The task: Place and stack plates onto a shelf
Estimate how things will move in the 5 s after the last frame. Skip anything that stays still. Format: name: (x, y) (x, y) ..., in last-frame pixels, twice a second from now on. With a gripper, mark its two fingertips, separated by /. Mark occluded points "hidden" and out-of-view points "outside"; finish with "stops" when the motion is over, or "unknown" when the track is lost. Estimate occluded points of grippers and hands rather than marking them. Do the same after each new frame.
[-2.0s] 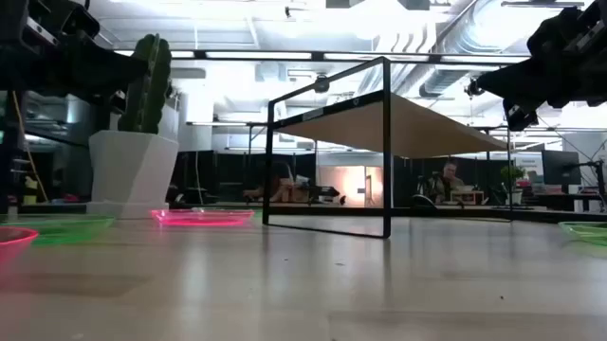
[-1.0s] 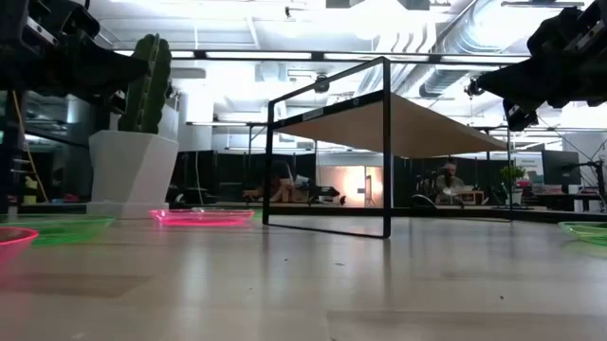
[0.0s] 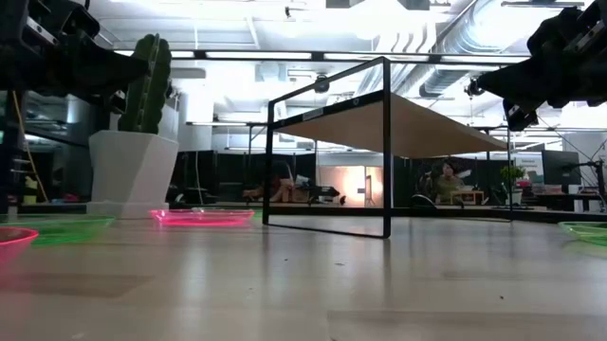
translucent green plate: (603, 234) (603, 234) (603, 234) (603, 234) (603, 234) (603, 234) (603, 234) (603, 234) (603, 234) (603, 234) (584, 236)
robot's right gripper: (478, 83)/(478, 83) (478, 83)/(478, 83) (478, 83)/(478, 83) (478, 83)/(478, 83) (477, 81)/(477, 81) outside (514, 30)/(514, 30) outside outside outside outside

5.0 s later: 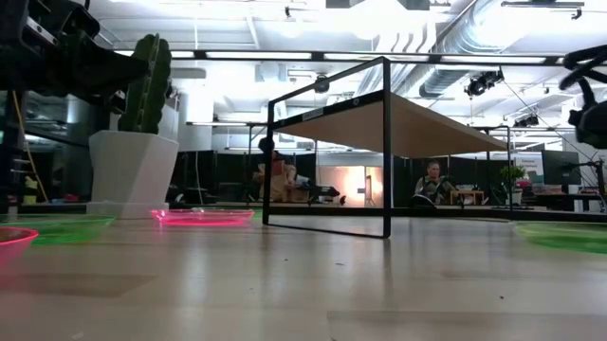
translucent green plate: (585, 236) (572, 235) (572, 235) (567, 230) (562, 225) (557, 206) (545, 138) (473, 62) (445, 67) (484, 113) (504, 128)
robot's right gripper: outside (584, 167)/(584, 167) outside outside outside outside outside (516, 10)/(516, 10) (444, 20)/(444, 20) (454, 86)/(454, 86) (457, 119)/(457, 119)

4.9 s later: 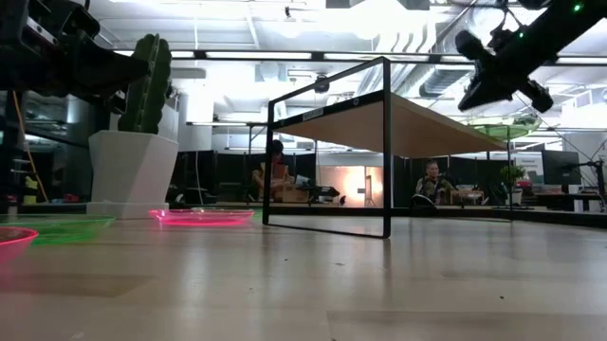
translucent green plate: (504, 128) (504, 128) (500, 129) (476, 133) (466, 134) stops
robot's left gripper: (149, 68)/(149, 68) (149, 68)/(149, 68) (149, 68)/(149, 68) (149, 68)/(149, 68) (149, 68)/(149, 68) (149, 68)/(149, 68) (149, 68)/(149, 68) (150, 65)/(149, 64) (169, 77)/(163, 63) (188, 155)/(173, 163) (184, 200)/(171, 216)
robot's right gripper: (458, 109)/(458, 109) (464, 117)/(464, 117) (461, 140)/(461, 140) (435, 141)/(435, 141) (423, 144)/(423, 144) (425, 95)/(425, 95) outside (397, 7)/(396, 17) (397, 7)/(396, 24) (397, 12)/(395, 30) (397, 16)/(395, 33)

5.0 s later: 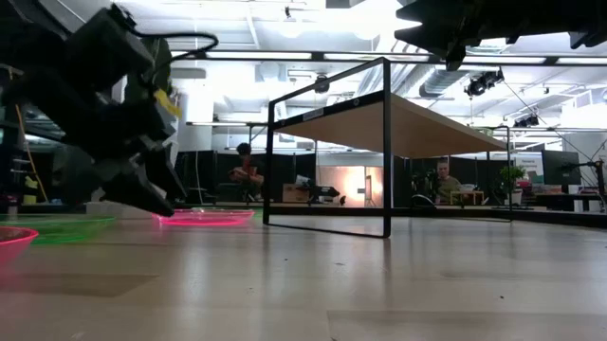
translucent pink plate: (202, 217) (204, 217) (200, 213) (207, 189) (212, 115) (282, 80) (340, 81) (358, 85) (366, 87) (376, 95) (377, 95)
translucent green plate: (54, 228) (63, 227) (68, 227) stops
robot's left gripper: (184, 200)/(171, 216) (192, 214)/(184, 229) (187, 221)/(187, 222) (199, 183)/(199, 183) (208, 110)/(208, 110) (281, 57)/(281, 57) (337, 79)/(337, 79) (345, 76)/(345, 76) (352, 84)/(352, 84) (361, 94)/(361, 94) (364, 91)/(363, 92)
robot's right gripper: (397, 16)/(395, 33) (397, 16)/(395, 33) (397, 15)/(395, 33) (397, 15)/(395, 33) (397, 15)/(395, 33) (397, 9)/(397, 27) outside/(399, 14) outside/(399, 14) outside/(399, 12) stops

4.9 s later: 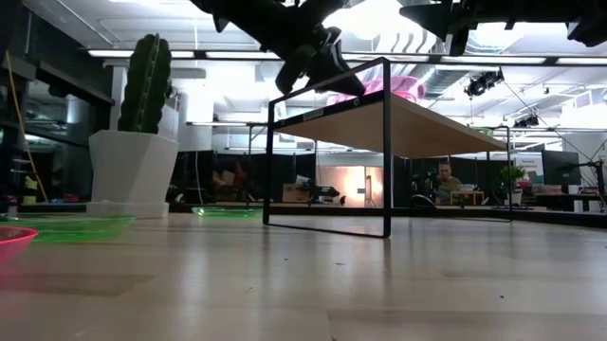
translucent green plate: (230, 212) (230, 212) (230, 212) (230, 212) (230, 212) (230, 212) (230, 212) (230, 212) (226, 210) (223, 208) (228, 199)
robot's left gripper: (363, 92)/(363, 92) (364, 88)/(362, 92) (282, 5)/(280, 1) (241, 28)/(241, 25) (252, 132)/(253, 134) (239, 188)/(239, 191) (242, 201)/(242, 204) (239, 208)/(239, 209) (234, 212)/(234, 215) (232, 212)/(233, 214) (233, 207)/(233, 207)
robot's right gripper: outside/(400, 10) outside/(400, 10) outside/(399, 13) outside/(400, 15) (398, 3)/(399, 21) stops

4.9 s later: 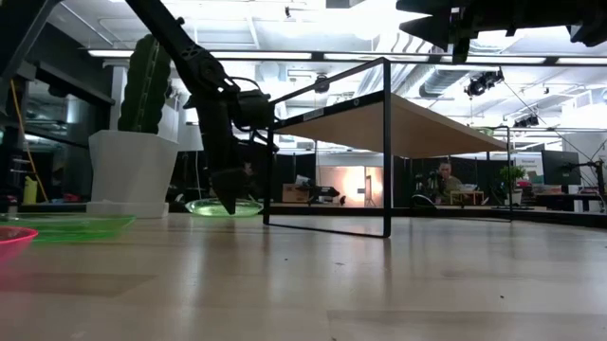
translucent green plate: (224, 207) (246, 163) (268, 119) (302, 92) (352, 93) (402, 94) (433, 95) (438, 95) (443, 100) (451, 120) (457, 132)
robot's left gripper: (232, 212)/(232, 212) (242, 162)/(242, 162) (260, 106)/(260, 106) (301, 60)/(301, 60) (345, 88)/(345, 88) (388, 96)/(388, 96) (425, 97)/(425, 97) (431, 92)/(431, 92) (432, 106)/(432, 106) (431, 104)/(431, 110) (420, 103)/(420, 109)
robot's right gripper: (397, 6)/(399, 24) (397, 7)/(399, 25) (397, 10)/(400, 27) outside/(402, 12) outside outside outside outside outside stops

